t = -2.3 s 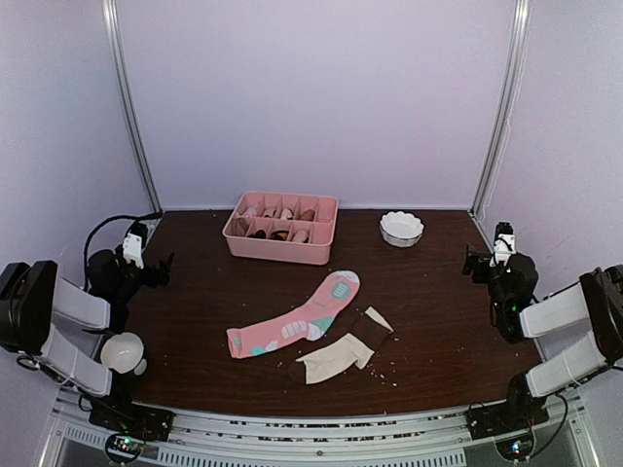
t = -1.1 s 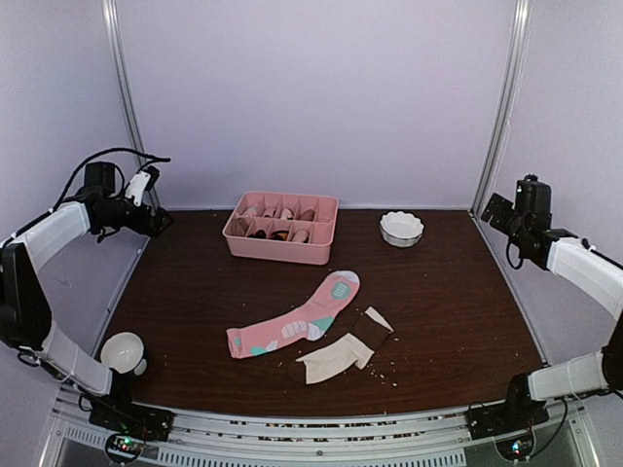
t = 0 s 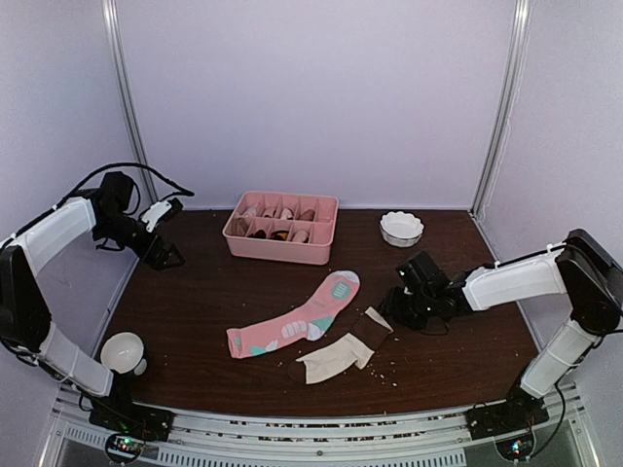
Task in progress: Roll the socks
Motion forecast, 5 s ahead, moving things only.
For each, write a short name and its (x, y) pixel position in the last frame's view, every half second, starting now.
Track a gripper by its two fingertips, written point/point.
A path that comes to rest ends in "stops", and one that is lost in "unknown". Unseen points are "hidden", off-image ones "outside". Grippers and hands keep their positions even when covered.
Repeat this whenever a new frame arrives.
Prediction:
pink patterned sock: (296, 320) (296, 320) (296, 320) (296, 320) (296, 320) (296, 320) (298, 317) (290, 314) (275, 312) stops
cream and brown sock: (344, 350) (344, 349) (346, 345) (356, 333) (366, 321) (366, 321) (367, 321) (366, 319) (364, 315) stops
robot's left gripper: (166, 245)/(184, 263) (167, 248)/(184, 267) (166, 250)/(184, 269) (186, 265)/(199, 288) (183, 267)/(196, 291) (220, 287)/(227, 317) (247, 305)/(251, 339) (226, 285)/(231, 321) (194, 257)/(204, 292) (240, 266)/(243, 303) (253, 270)/(255, 307)
robot's right gripper: (378, 309)/(396, 317) (370, 319)/(392, 330) (386, 314)/(389, 316) (395, 228)/(395, 228) (352, 323)/(354, 322) (351, 306)/(372, 301) (363, 313)/(380, 312) (369, 313)/(385, 313) (353, 312)/(372, 309) (353, 337)/(370, 336) (343, 333)/(355, 334)

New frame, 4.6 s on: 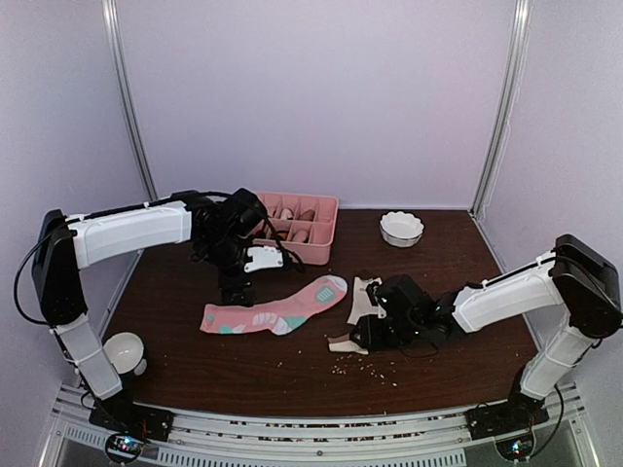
pink patterned sock: (275, 312) (275, 312) (275, 312) (275, 312) (275, 312) (275, 312) (275, 312) (275, 312) (260, 296) (239, 301) (239, 301)
cream and brown sock: (361, 314) (359, 316) (358, 318) (358, 319) (358, 321) (358, 324) (358, 326) (358, 326) (348, 320) stops
robot's left gripper: (249, 268)/(251, 305) (251, 271)/(253, 309) (249, 272)/(251, 310) (250, 271)/(252, 309) (250, 272)/(251, 309) (247, 276)/(249, 313) (250, 278)/(251, 315) (256, 282)/(257, 319) (234, 268)/(238, 304) (220, 260)/(225, 298) (257, 279)/(261, 317)
robot's right gripper: (351, 336)/(367, 336) (339, 333)/(351, 334) (342, 358)/(351, 359) (351, 365)/(360, 364) (343, 349)/(343, 349) (349, 371)/(349, 371) (379, 296)/(385, 297) (375, 315)/(378, 315) (361, 306)/(363, 306) (345, 312)/(371, 305) (360, 369)/(375, 347)

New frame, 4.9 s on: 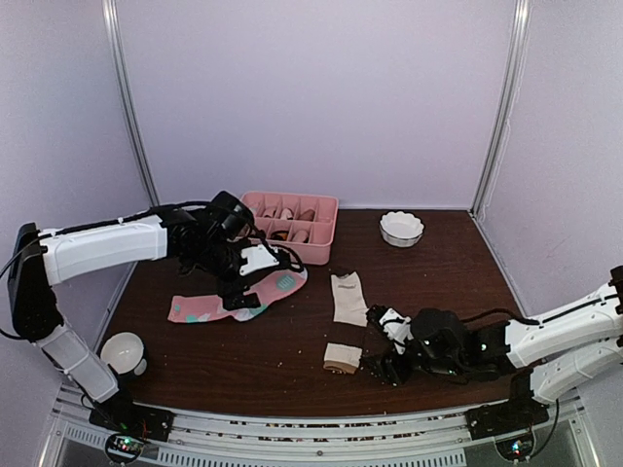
robot's left gripper: (253, 266)/(258, 305) (258, 305)/(259, 340) (260, 309)/(259, 344) (263, 311)/(260, 348) (296, 335)/(285, 370) (318, 332)/(311, 358) (321, 346)/(316, 362) (325, 350)/(321, 364) (324, 355)/(323, 361) stops
robot's right gripper: (361, 361)/(379, 338) (353, 379)/(359, 364) (348, 374)/(350, 369) (349, 366)/(349, 365) (351, 362)/(351, 362) (344, 366)/(344, 366) (341, 365)/(341, 365) (342, 366)/(342, 366) (342, 367)/(342, 367) (351, 365)/(354, 364) (370, 337)/(389, 324)

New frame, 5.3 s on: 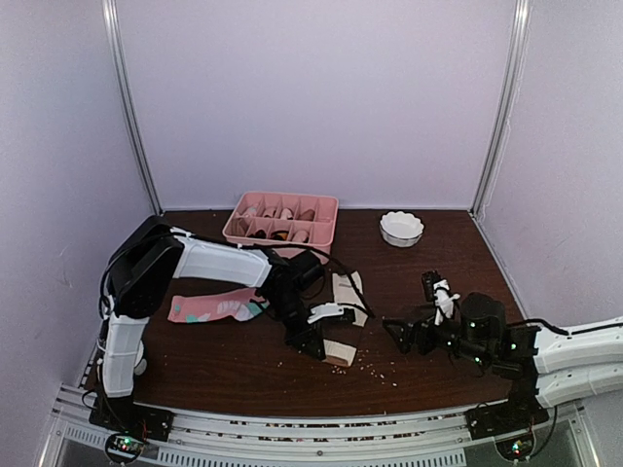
robot's left gripper: (323, 358)/(323, 358) (324, 357)/(325, 358) (324, 357)/(324, 358) (324, 358)/(324, 358) (324, 359)/(324, 359) (324, 360)/(324, 360) (323, 359)/(324, 360) (301, 340)/(300, 356) (316, 355)/(308, 373) (321, 346)/(315, 359) (322, 343)/(315, 358)
robot's right gripper: (384, 323)/(412, 310) (356, 360)/(368, 350) (337, 360)/(345, 352) (354, 354)/(364, 348) (343, 354)/(350, 348) (334, 357)/(340, 353) (340, 356)/(341, 355) (334, 356)/(335, 356) (335, 349)/(336, 349) stops

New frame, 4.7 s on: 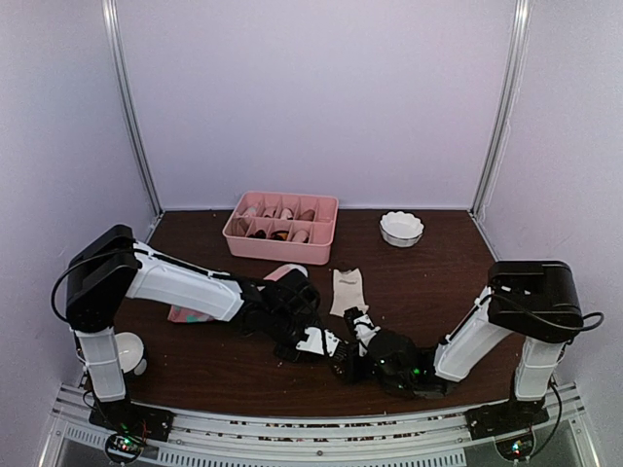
cream and brown sock: (344, 313) (344, 313) (344, 313) (344, 313) (344, 313) (344, 313) (343, 314) (341, 317) (338, 320) (335, 322) (332, 323)
robot's left gripper: (320, 347)/(316, 357) (320, 342)/(313, 359) (319, 350)/(313, 362) (322, 342)/(314, 360) (320, 358)/(313, 371) (322, 354)/(315, 366) (322, 352)/(319, 358) (321, 352)/(321, 353) (315, 365)/(315, 365) (314, 368)/(314, 368) (314, 371)/(314, 372)
robot's right gripper: (334, 350)/(335, 350) (335, 350)/(336, 350) (335, 351)/(335, 351) (334, 352)/(334, 352) (333, 351)/(334, 351) (333, 351)/(333, 351) (333, 351)/(333, 351) (350, 350)/(361, 345) (368, 316)/(396, 303) (371, 355)/(397, 328) (336, 390)/(342, 367)

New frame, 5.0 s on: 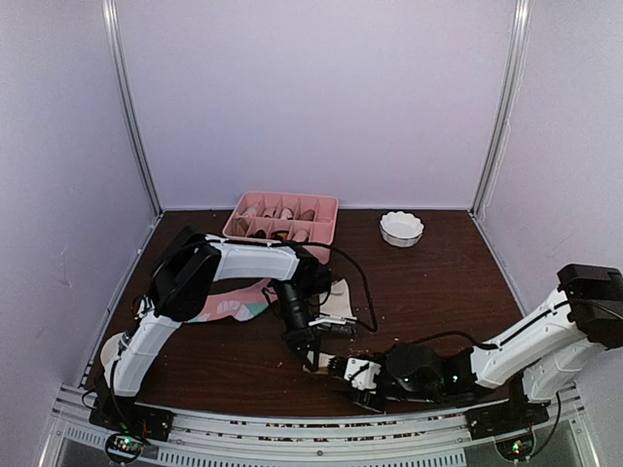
robot's left gripper: (314, 371)/(314, 372) (314, 372)/(313, 372) (313, 372)/(313, 372) (313, 370)/(311, 374) (296, 340)/(291, 356) (308, 344)/(303, 361) (314, 351)/(310, 362) (315, 357)/(315, 358) (309, 369)/(309, 370) (305, 369)/(305, 369) (305, 365)/(305, 365)
robot's right gripper: (333, 390)/(339, 369) (325, 388)/(326, 373) (325, 383)/(326, 370) (324, 377)/(324, 376) (328, 371)/(328, 371) (327, 362)/(327, 362) (330, 361)/(330, 361) (331, 360)/(335, 359) (347, 351)/(368, 339) (382, 327)/(412, 312) (345, 376)/(353, 351)

